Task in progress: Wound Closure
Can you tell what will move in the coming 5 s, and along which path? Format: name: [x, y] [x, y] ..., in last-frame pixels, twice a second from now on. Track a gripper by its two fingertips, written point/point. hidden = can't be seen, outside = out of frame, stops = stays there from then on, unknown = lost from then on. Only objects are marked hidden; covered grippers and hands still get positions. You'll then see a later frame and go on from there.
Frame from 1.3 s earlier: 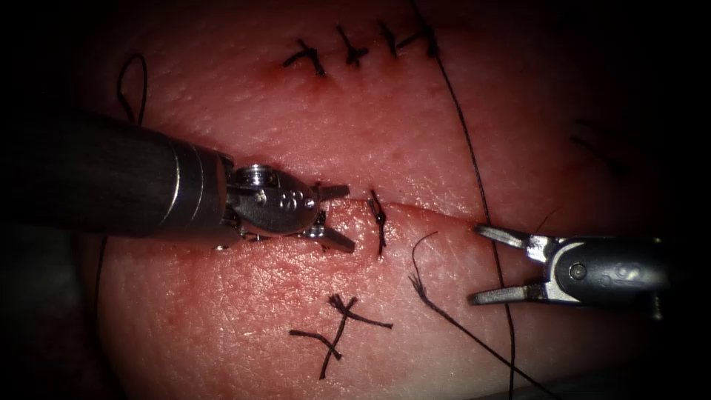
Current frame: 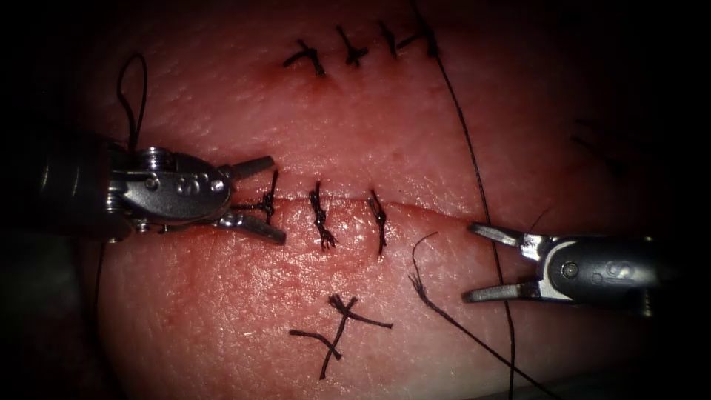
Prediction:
curved suture needle with black thread: [112, 169] [112, 169] [112, 169] [112, 169] [112, 169] [110, 175] [108, 181] [113, 169] [108, 151] [153, 144] [211, 147]
left gripper: [272, 161]/[283, 238] [198, 143]/[217, 229] [110, 133]/[142, 210] [73, 131]/[107, 202] [80, 137]/[109, 202] [92, 159]/[113, 216] [104, 182]/[118, 230] [116, 197]/[113, 212] [109, 182]/[111, 199] [153, 183]/[158, 201] [207, 187]/[211, 205]
right gripper: [469, 227]/[463, 297] [464, 226]/[458, 296] [462, 227]/[456, 296] [460, 229]/[454, 298] [458, 231]/[452, 300] [458, 234]/[452, 303] [458, 236]/[452, 305] [459, 237]/[453, 306] [455, 234]/[447, 306] [475, 197]/[458, 267] [458, 176]/[436, 241]

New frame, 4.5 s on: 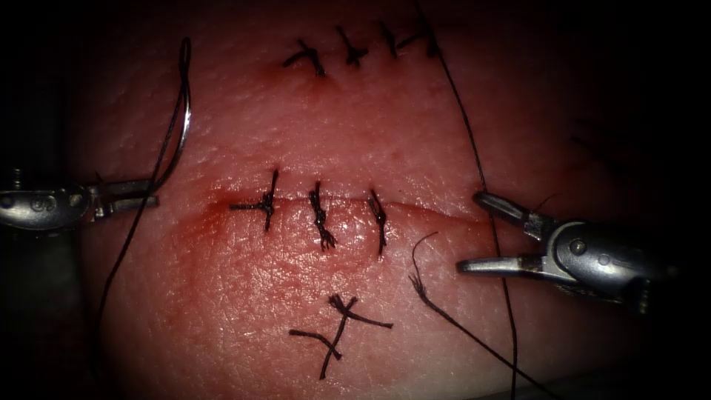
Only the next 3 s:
curved suture needle with black thread: [153, 144] [211, 147] [268, 149] [319, 150] [329, 153] [342, 156] [345, 160]
left gripper: [153, 183]/[158, 201] [207, 187]/[211, 205] [260, 190]/[264, 208] [308, 191]/[311, 211] [318, 195]/[323, 215] [331, 197]/[334, 218] [333, 202]/[337, 223]
right gripper: [475, 197]/[458, 267] [458, 176]/[436, 241] [441, 156]/[414, 215] [417, 142]/[387, 198] [391, 144]/[362, 200] [374, 143]/[345, 201] [350, 169]/[336, 201]

